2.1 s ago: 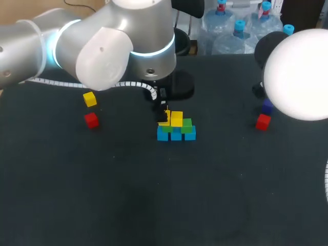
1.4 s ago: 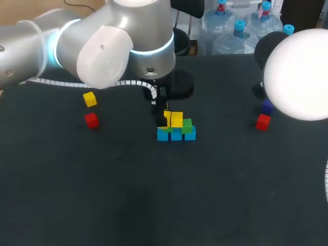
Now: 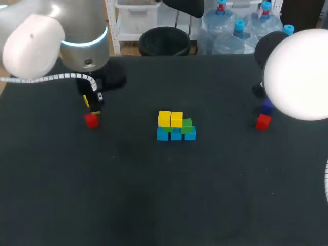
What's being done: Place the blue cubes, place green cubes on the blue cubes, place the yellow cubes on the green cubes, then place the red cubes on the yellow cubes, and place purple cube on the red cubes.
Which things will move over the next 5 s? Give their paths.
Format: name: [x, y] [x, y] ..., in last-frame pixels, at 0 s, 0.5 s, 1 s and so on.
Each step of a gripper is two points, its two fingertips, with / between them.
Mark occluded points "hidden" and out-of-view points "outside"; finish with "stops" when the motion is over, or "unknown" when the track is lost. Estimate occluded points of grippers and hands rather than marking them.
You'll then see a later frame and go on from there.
yellow cube: [90, 99] [90, 99] [90, 99] [90, 99] [90, 98] [91, 98] [88, 95] [89, 102] [104, 125] [129, 149] [150, 164]
robot's left gripper: [95, 111]/[95, 111] [90, 101]/[92, 107] [84, 95]/[93, 116] [87, 85]/[96, 107] [85, 90]/[92, 105] [87, 91]/[91, 98] [84, 87]/[87, 93] [83, 94]/[86, 102] [101, 118]/[102, 127] [129, 142]/[129, 152] [151, 155]/[149, 165]

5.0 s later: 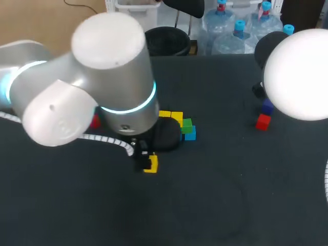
yellow cube: [150, 164] [178, 167] [184, 172] [179, 177] [178, 180] stops
robot's left gripper: [151, 155]/[149, 165] [184, 153]/[181, 164] [185, 167]/[182, 178] [179, 167]/[176, 177] [181, 162]/[176, 182] [157, 128]/[156, 159] [105, 93]/[110, 126] [54, 79]/[74, 107] [32, 63]/[59, 88] [31, 67]/[57, 91] [31, 67]/[57, 91]
robot's right gripper: [268, 86]/[303, 65] [268, 86]/[303, 65] [268, 86]/[303, 65] [268, 86]/[303, 65] [268, 86]/[303, 65] [268, 86]/[303, 65] [268, 86]/[303, 65] [268, 86]/[303, 65] [268, 86]/[303, 65] [265, 78]/[300, 55] [260, 84]/[295, 55]

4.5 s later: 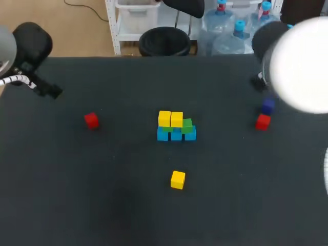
robot's right gripper: [265, 78]/[300, 55] [260, 84]/[295, 55] [249, 129]/[267, 89] [225, 126]/[236, 89] [198, 135]/[209, 101] [203, 153]/[207, 117] [205, 155]/[207, 121] [195, 142]/[195, 108] [200, 143]/[199, 108] [192, 150]/[189, 117] [178, 170]/[175, 142]

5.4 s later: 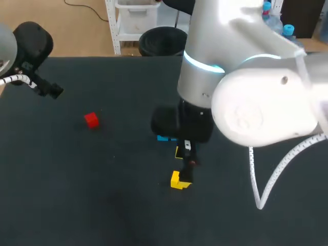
yellow cube: [178, 180] [178, 180] [178, 180] [178, 180] [178, 180] [178, 180] [177, 182] [177, 182] [198, 170] [222, 159] [229, 159]
robot's right gripper: [182, 185]/[180, 158] [178, 200]/[177, 170] [179, 200]/[181, 169] [182, 201]/[184, 169] [181, 198]/[183, 167] [177, 197]/[181, 167] [177, 187]/[179, 174] [175, 187]/[176, 176] [198, 173]/[199, 161] [225, 162]/[226, 150] [231, 167]/[232, 157]

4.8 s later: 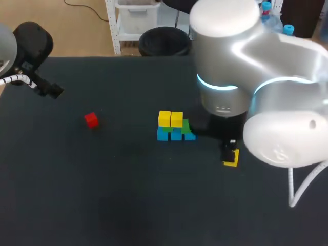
yellow cube: [231, 157] [227, 161] [226, 164] [226, 165] [227, 165] [227, 165] [227, 165] [226, 165] [223, 160] [215, 145] [205, 128]
robot's right gripper: [230, 161]/[232, 151] [226, 166]/[228, 157] [224, 168]/[226, 159] [222, 177]/[229, 154] [233, 184]/[241, 157] [233, 178]/[238, 160] [232, 177]/[237, 158] [232, 170]/[234, 161] [230, 169]/[232, 160] [229, 149]/[230, 138] [213, 131]/[212, 121]

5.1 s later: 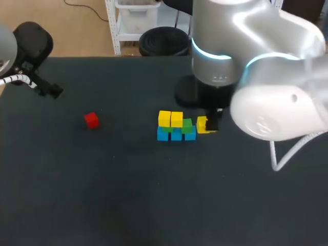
yellow cube: [203, 125] [195, 123] [192, 121] [196, 120] [199, 118] [199, 117] [196, 116] [193, 115] [191, 115] stops
robot's right gripper: [211, 130]/[210, 120] [203, 125]/[202, 116] [197, 127]/[196, 118] [196, 126]/[195, 117] [209, 124]/[209, 116] [204, 119]/[203, 110] [199, 117]/[198, 109] [198, 117]/[196, 109] [198, 119]/[197, 111] stops

